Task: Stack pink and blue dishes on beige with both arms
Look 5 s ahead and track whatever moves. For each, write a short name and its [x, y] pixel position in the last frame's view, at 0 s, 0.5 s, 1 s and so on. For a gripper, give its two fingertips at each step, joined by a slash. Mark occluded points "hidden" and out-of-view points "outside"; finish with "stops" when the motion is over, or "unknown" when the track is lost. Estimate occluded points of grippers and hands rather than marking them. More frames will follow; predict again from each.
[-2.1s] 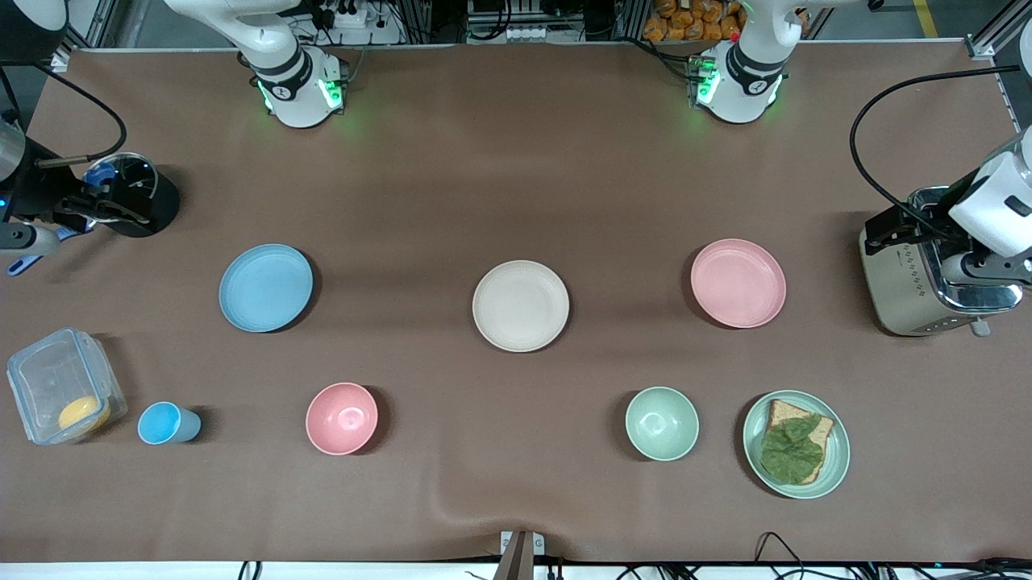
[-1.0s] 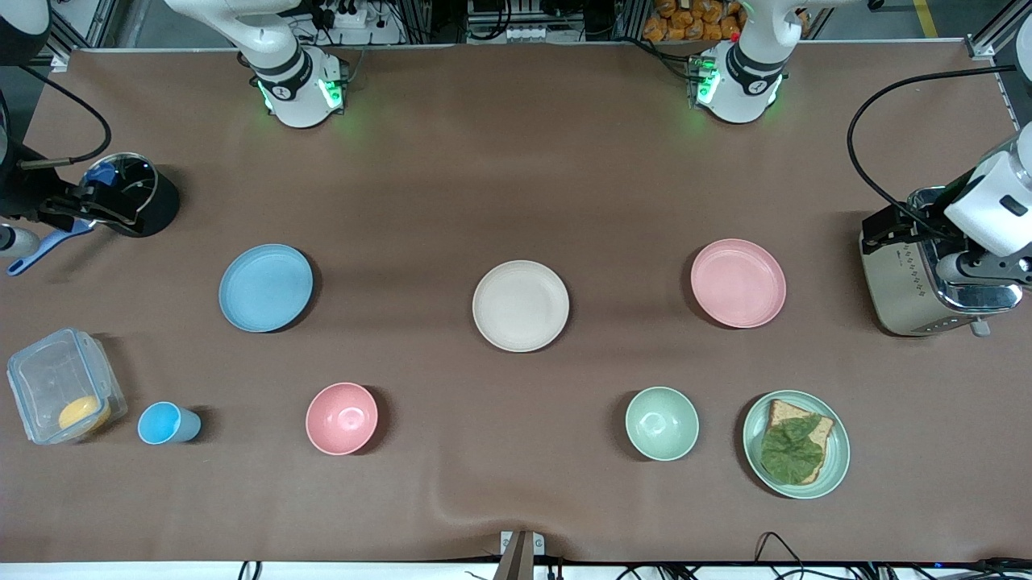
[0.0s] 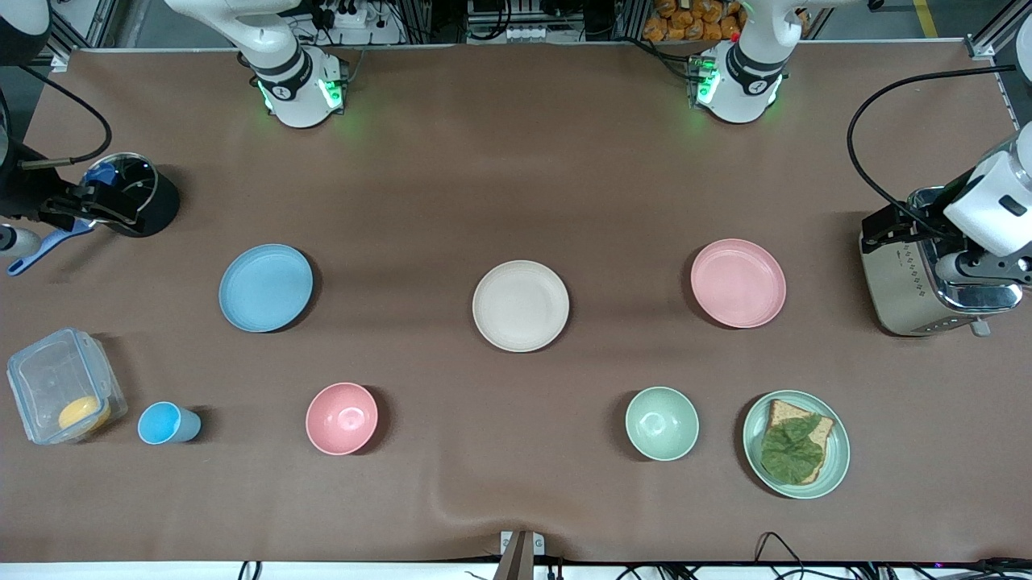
pink plate: [738, 284] [738, 284] [738, 284] [738, 284] [738, 284] [738, 284] [738, 284] [727, 284] [690, 288] [596, 299] [522, 308]
robot's left gripper: [866, 248]/[934, 252] [866, 248]/[934, 252] [864, 245]/[931, 249] [816, 248]/[873, 252] [779, 271]/[825, 273] [770, 281]/[810, 283] [768, 280]/[792, 282] [776, 282]/[779, 282] [743, 288]/[745, 289] [615, 300]/[617, 300] [564, 302]/[567, 302]
robot's right gripper: [76, 225]/[140, 226] [77, 225]/[141, 226] [77, 225]/[141, 226] [103, 241]/[163, 242] [153, 304]/[201, 305] [167, 304]/[209, 298] [194, 301]/[230, 295] [205, 300]/[238, 293] [225, 297]/[232, 296] [221, 296]/[222, 296] [230, 299]/[231, 298]

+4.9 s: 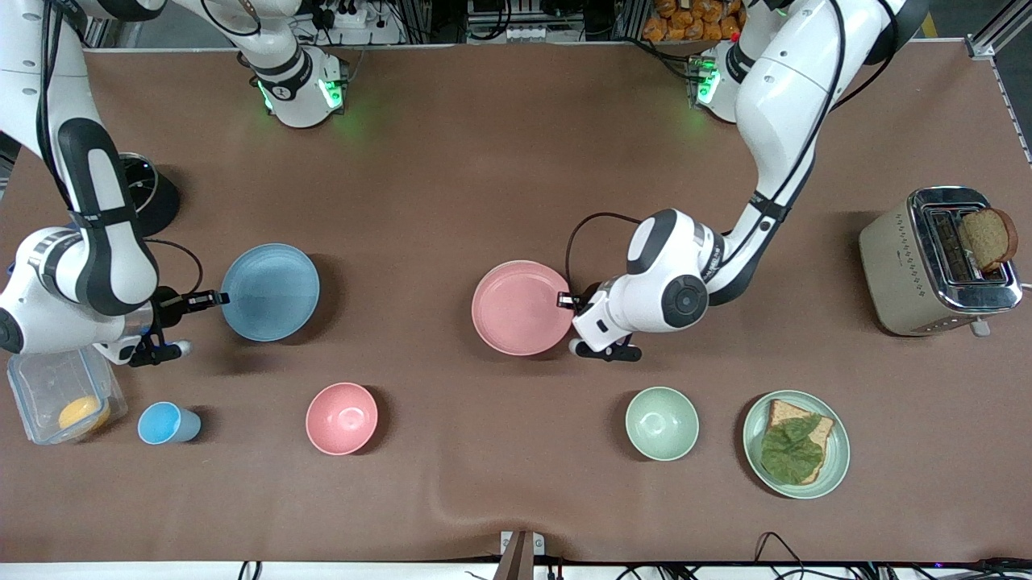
blue plate: [269, 292] [314, 297] [375, 298] [460, 295] [493, 298] [521, 301] stops
robot's left gripper: [566, 303]/[569, 303] [565, 302]/[567, 302] [556, 307]/[579, 310] [610, 333]/[658, 343] [715, 357]/[769, 359] [819, 305]/[882, 298] [815, 274]/[878, 269] [867, 260]/[930, 259] [854, 236]/[917, 236] [849, 236]/[912, 237] [841, 235]/[905, 237]
robot's right gripper: [226, 298]/[227, 298] [265, 301]/[266, 301] [317, 298]/[318, 298] [410, 288]/[411, 288] [469, 286]/[470, 286] [476, 293]/[488, 293] [442, 302]/[482, 306] [392, 320]/[436, 324] [268, 332]/[315, 333] [145, 312]/[201, 315] [64, 229]/[127, 233]

